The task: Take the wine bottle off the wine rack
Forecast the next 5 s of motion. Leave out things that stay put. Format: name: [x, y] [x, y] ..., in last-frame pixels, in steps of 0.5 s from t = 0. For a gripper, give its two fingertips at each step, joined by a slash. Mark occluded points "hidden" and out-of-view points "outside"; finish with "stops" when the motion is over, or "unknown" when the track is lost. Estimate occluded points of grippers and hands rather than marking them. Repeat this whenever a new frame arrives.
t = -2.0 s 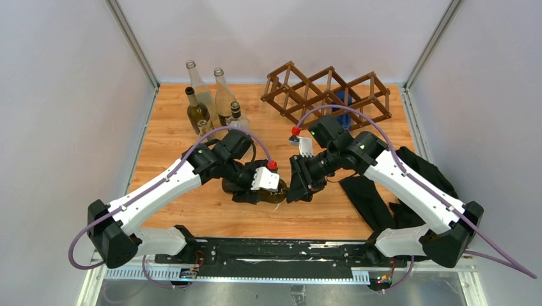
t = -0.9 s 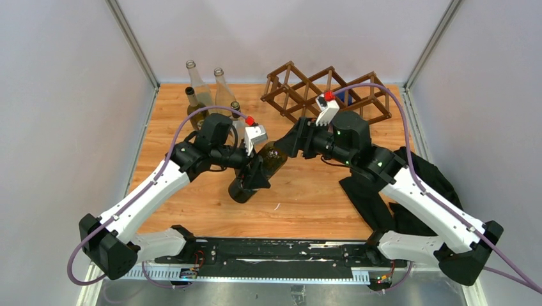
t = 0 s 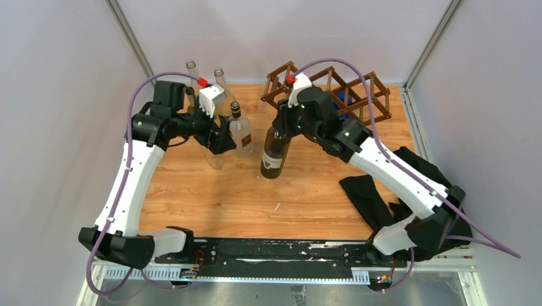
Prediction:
dark wine bottle with label: [276, 145] [268, 131] [269, 123] stops
blue square bottle: [341, 118] [341, 118] [341, 118] [341, 118] [341, 118] [341, 118] [341, 118] [340, 116] [338, 116] [338, 128] [339, 145]
robot's left gripper: [220, 130]/[237, 145] [204, 125]/[224, 141] [201, 124]/[222, 140] [201, 124]/[222, 140] [202, 124]/[223, 140] [202, 122]/[223, 139] [204, 124]/[224, 140] [204, 125]/[224, 141] [205, 126]/[224, 143] [206, 129]/[225, 146] [210, 133]/[228, 150]
robot's right gripper: [274, 122]/[282, 120] [260, 112]/[267, 108] [263, 104]/[270, 101] [264, 105]/[271, 102] [262, 100]/[286, 92] [323, 114]/[349, 115] [336, 131]/[358, 138] [335, 123]/[354, 131] [331, 124]/[345, 132] [333, 137]/[346, 144] [336, 152]/[348, 159]

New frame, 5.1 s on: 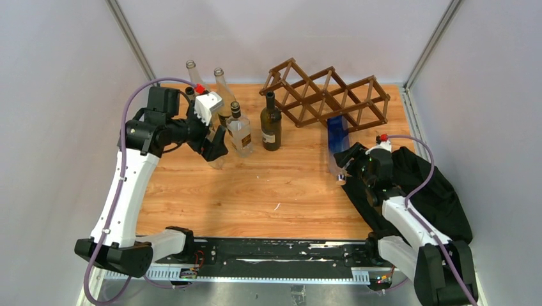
blue square bottle: [339, 147] [337, 148] [339, 147] [337, 148] [339, 162] [328, 174] [299, 190] [269, 187] [262, 193] [262, 192] [261, 177]
robot's left gripper: [210, 133]/[228, 150] [212, 133]/[229, 150] [212, 131]/[229, 149] [212, 131]/[229, 149] [213, 131]/[230, 150] [222, 144]/[230, 171] [242, 159]/[237, 190] [251, 170]/[246, 200] [252, 172]/[249, 197] [252, 175]/[249, 195] [253, 175]/[257, 195]
robot's right gripper: [336, 154]/[348, 161] [331, 161]/[343, 168] [332, 156]/[349, 166] [327, 154]/[339, 161] [333, 172]/[345, 179] [330, 185]/[341, 192] [296, 197]/[310, 199] [264, 195]/[279, 195] [254, 199]/[269, 197] [254, 197]/[270, 195] [285, 167]/[300, 159]

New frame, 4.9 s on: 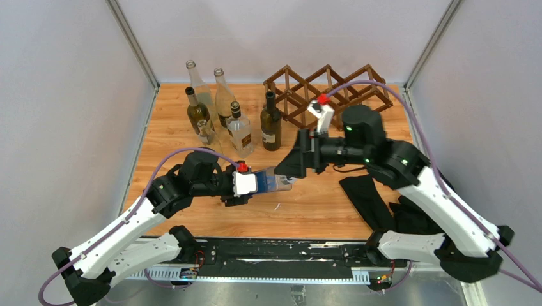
blue square bottle: [260, 182] [265, 164] [269, 172] [268, 167] [266, 161] [265, 156] stops
small clear glass bottle: [211, 146] [211, 146] [211, 146] [211, 146] [211, 146] [211, 146] [211, 146] [211, 146] [211, 145] [209, 142] [205, 136]
robot's left gripper: [252, 175]/[253, 196] [261, 166]/[266, 183] [269, 177]/[269, 193] [253, 153]/[261, 175] [201, 136]/[221, 148] [167, 133]/[192, 140] [175, 148]/[198, 154] [186, 150]/[207, 154] [200, 154]/[220, 161] [197, 148]/[218, 155] [191, 144]/[213, 148]
robot's right gripper: [274, 170]/[290, 164] [289, 169]/[303, 158] [265, 164]/[274, 149] [268, 165]/[278, 152] [264, 155]/[279, 143] [255, 148]/[269, 137] [257, 147]/[275, 134] [290, 137]/[313, 126] [367, 145]/[393, 154] [380, 152]/[403, 163] [367, 159]/[392, 165]

